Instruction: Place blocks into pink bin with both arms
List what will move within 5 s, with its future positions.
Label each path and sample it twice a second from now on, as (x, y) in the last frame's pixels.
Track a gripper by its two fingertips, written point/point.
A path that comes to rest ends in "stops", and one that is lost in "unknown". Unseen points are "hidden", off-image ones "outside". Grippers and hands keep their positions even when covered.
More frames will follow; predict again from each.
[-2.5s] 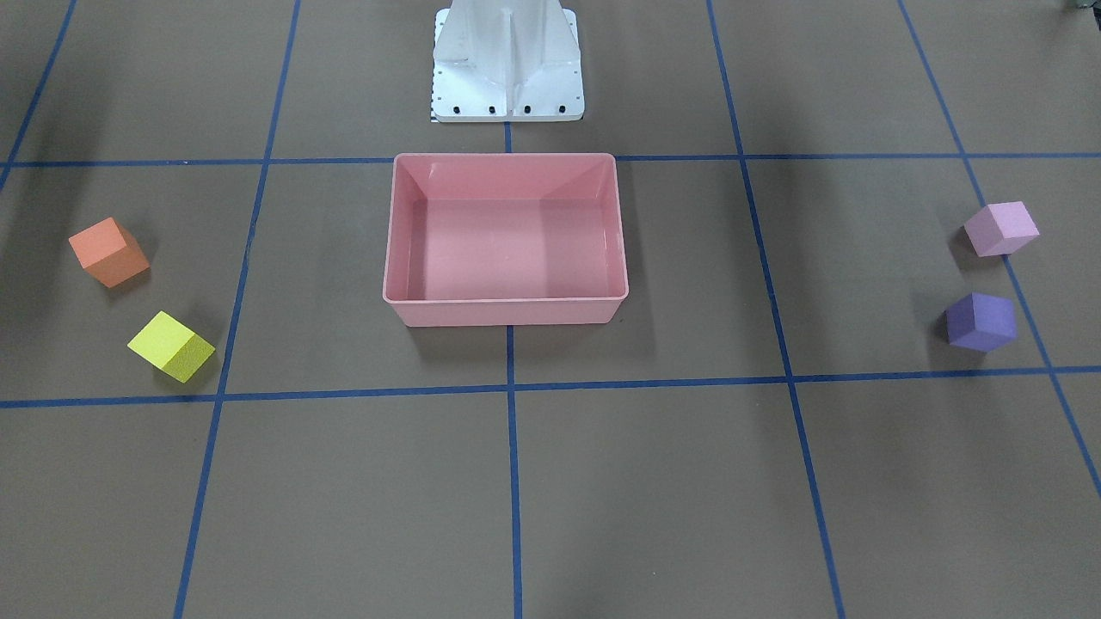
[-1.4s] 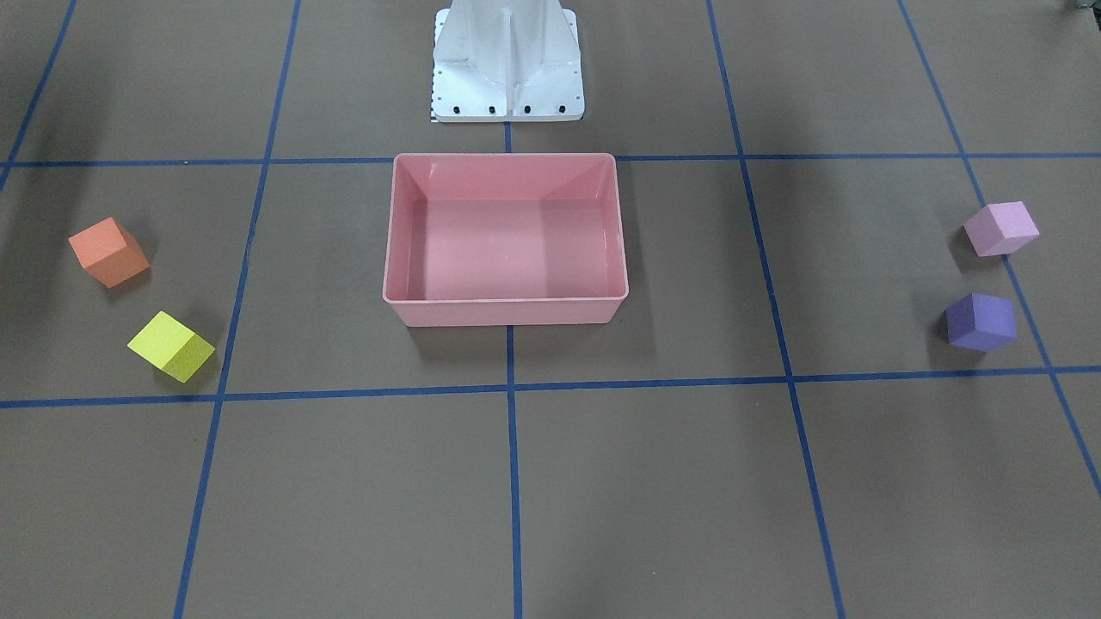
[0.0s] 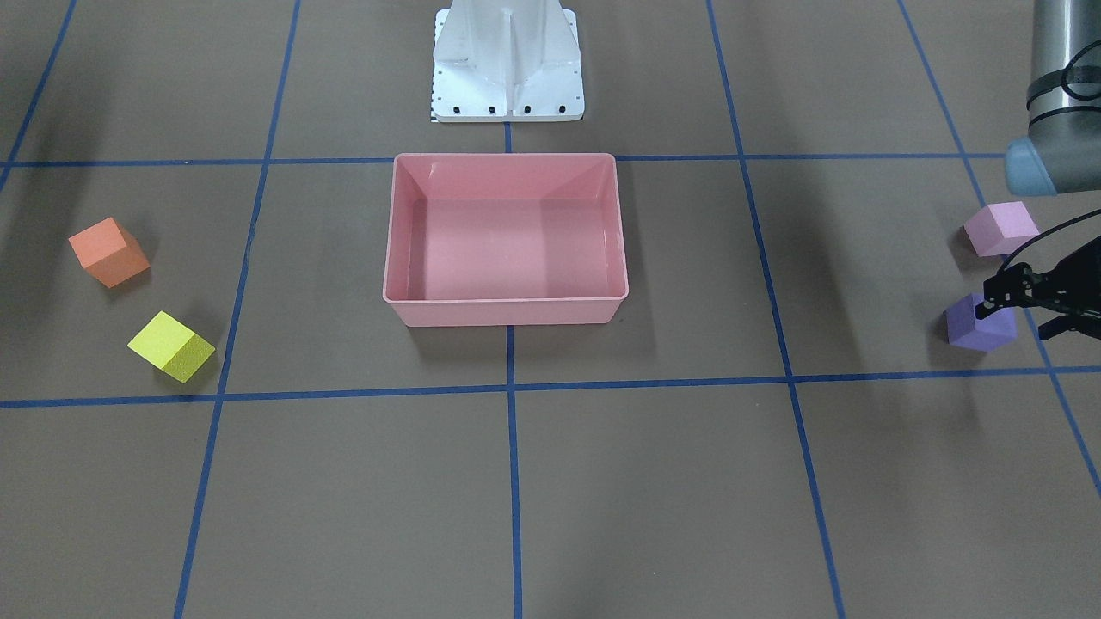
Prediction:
purple block: (981, 322) (981, 322) (981, 324) (985, 328) (974, 324) (905, 295) (767, 241) (590, 191) (518, 186) (511, 206) (506, 222)
robot's left gripper: (1036, 335)/(977, 315) (1023, 332)/(966, 315) (1017, 332)/(960, 317) (1013, 339)/(962, 325) (991, 340)/(954, 327) (934, 314)/(897, 302) (752, 244)/(718, 234) (579, 195)/(544, 186) (531, 176)/(480, 164) stops
robot's right gripper: outside outside outside outside outside outside outside outside (4, 253)/outside (90, 273)/(14, 295) (155, 289)/(88, 328)

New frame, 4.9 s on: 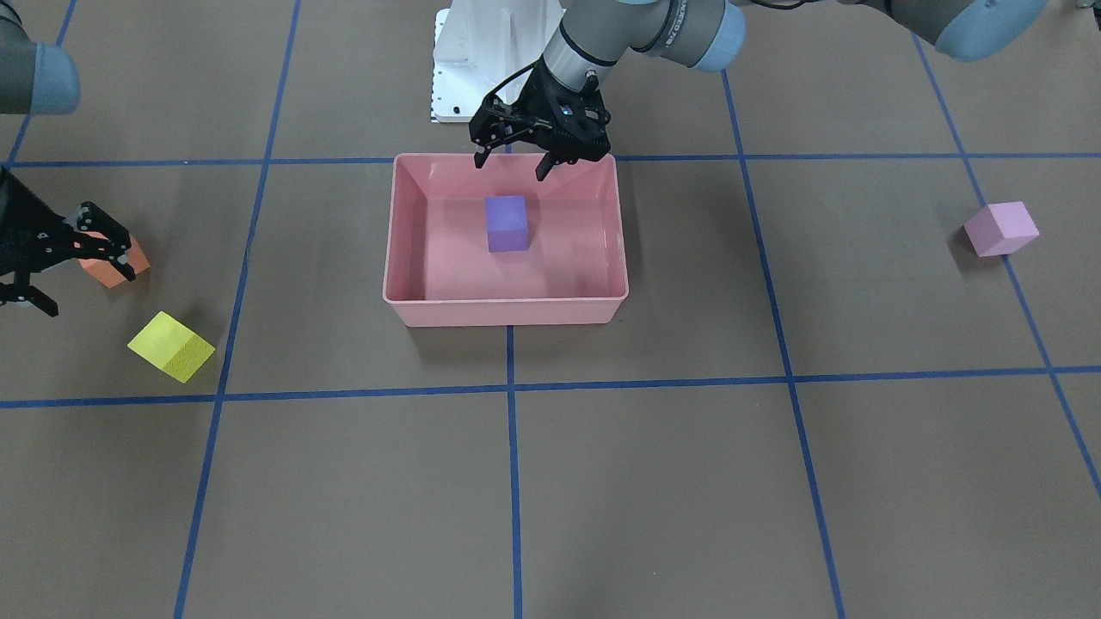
yellow block: (170, 346) (170, 346) (170, 346) (170, 346) (173, 347) (186, 340) (287, 266) (388, 191) (406, 207) (418, 229) (427, 248)
robot's left gripper: (535, 177)/(479, 165) (535, 177)/(479, 165) (536, 178)/(480, 166) (539, 180)/(483, 168) (543, 181)/(487, 168) (660, 186)/(603, 165) (833, 217)/(774, 190) (962, 252)/(903, 219) (1031, 274)/(972, 238) (1081, 254)/(1021, 228) (1081, 211)/(1026, 205)
robot's right gripper: (148, 285)/(80, 322) (166, 301)/(104, 343) (175, 315)/(115, 357) (192, 327)/(135, 368) (195, 339)/(158, 366) (224, 305)/(183, 326) (300, 224)/(259, 235) (416, 192)/(375, 194) (477, 198)/(431, 194) (470, 211)/(406, 202) (411, 228)/(340, 222)

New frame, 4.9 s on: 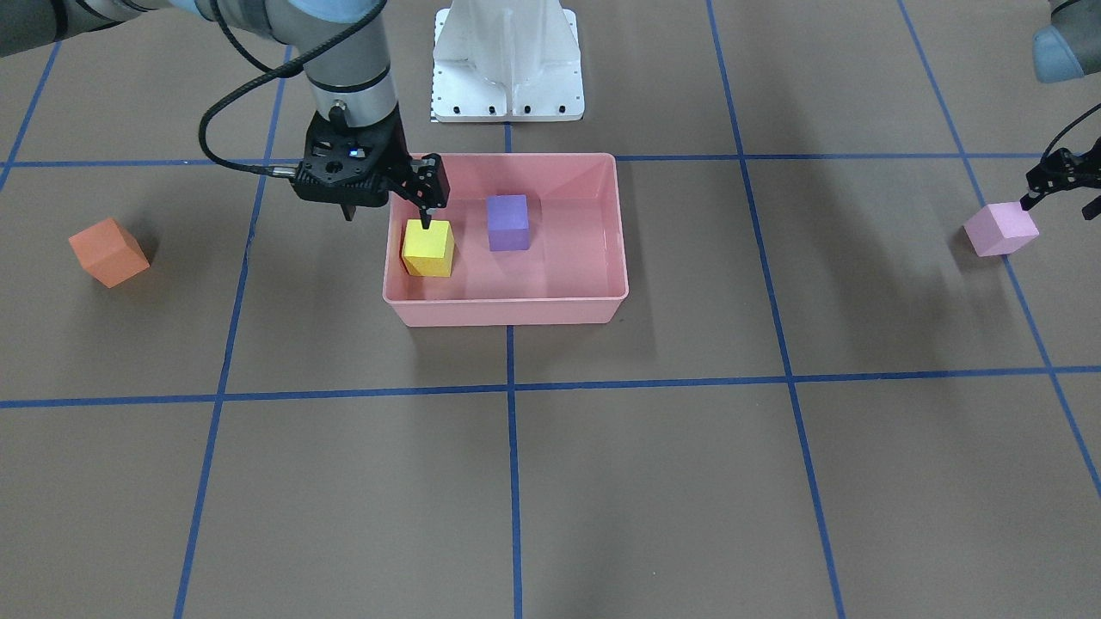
light pink block: (1001, 229) (1001, 229) (1001, 229) (1001, 229) (1000, 229) (999, 230) (998, 230) (964, 229) (919, 227) (795, 217) (654, 205)
robot's left gripper: (1083, 217)/(1026, 207) (1076, 204)/(1027, 206) (1068, 206)/(1020, 210) (1050, 216)/(1001, 219) (1038, 220)/(989, 222) (1030, 232)/(983, 233) (1018, 240)/(980, 239) (995, 249)/(964, 244) (943, 245)/(911, 239) (762, 225)/(730, 221) (596, 211)/(560, 209)
robot's right gripper: (423, 228)/(354, 220) (391, 228)/(319, 223) (384, 230)/(313, 225) (378, 232)/(307, 226) (371, 234)/(300, 229) (365, 236)/(293, 232) (363, 236)/(291, 232) (338, 238)/(263, 237) (263, 246)/(185, 251) (186, 247)/(109, 259) (96, 241)/(16, 258)

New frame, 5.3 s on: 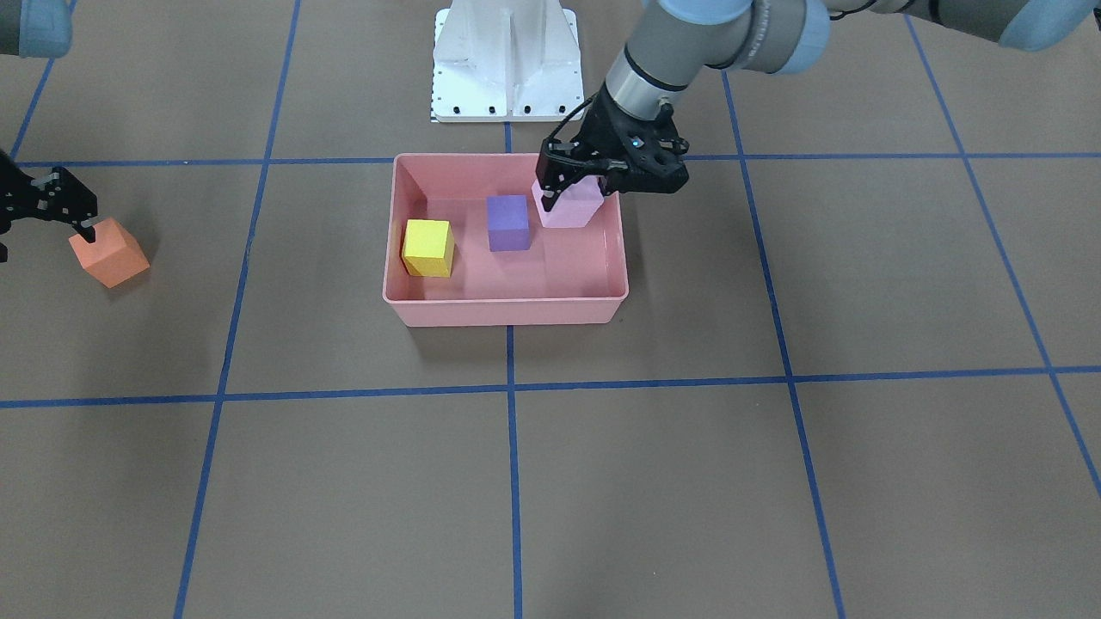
light pink block: (568, 198) (553, 225) (537, 252) (526, 272) stops
orange block: (108, 251) (108, 251) (108, 251) (110, 251) (116, 253) (123, 254) (219, 249) (335, 242) (441, 239) (462, 266) (478, 289)
robot's left gripper: (574, 202)/(520, 200) (573, 199)/(514, 197) (573, 199)/(514, 197) (573, 199)/(514, 196) (575, 199)/(517, 196) (669, 198)/(610, 188) (827, 214)/(764, 194) (973, 247)/(906, 220) (1023, 259)/(959, 229) (1025, 261)/(962, 232) (1069, 262)/(1003, 241)
robot's right gripper: (77, 236)/outside (90, 245)/(17, 267) (122, 229)/(57, 253) (131, 229)/(69, 253) (139, 245)/(97, 262) (147, 247)/(106, 263) (206, 239)/(162, 251) (361, 226)/(316, 232) (469, 239)/(424, 238) (485, 250)/(420, 246) (388, 270)/(317, 270)

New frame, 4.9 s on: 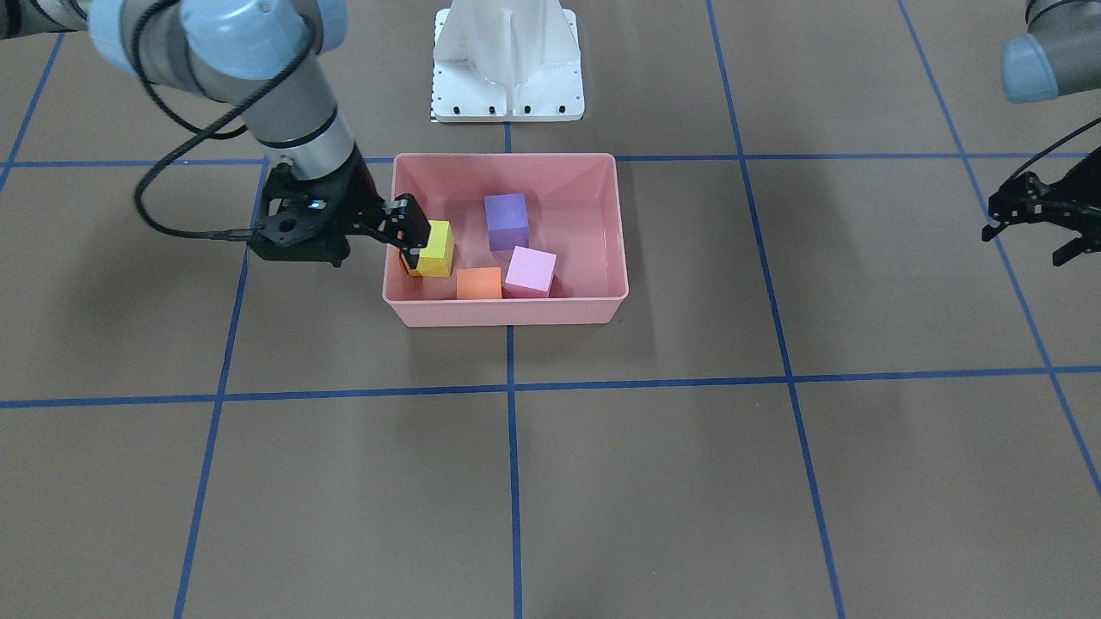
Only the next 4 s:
robot's left gripper: (1049, 261)/(984, 237) outside/(1086, 242) outside outside stops
robot's right gripper: (416, 266)/(347, 264) (251, 288)/(174, 295) (64, 296)/outside outside outside outside stops

